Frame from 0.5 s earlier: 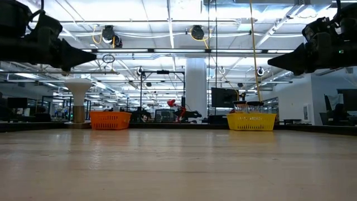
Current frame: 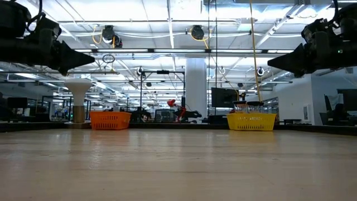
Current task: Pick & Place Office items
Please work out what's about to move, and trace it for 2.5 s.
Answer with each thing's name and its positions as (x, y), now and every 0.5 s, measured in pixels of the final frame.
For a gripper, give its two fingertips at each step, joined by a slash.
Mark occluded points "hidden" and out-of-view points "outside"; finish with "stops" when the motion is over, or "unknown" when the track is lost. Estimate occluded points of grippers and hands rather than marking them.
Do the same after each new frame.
robot's right gripper: (272, 74)/(272, 74) (271, 84)/(271, 84) (269, 78)/(269, 78) stops

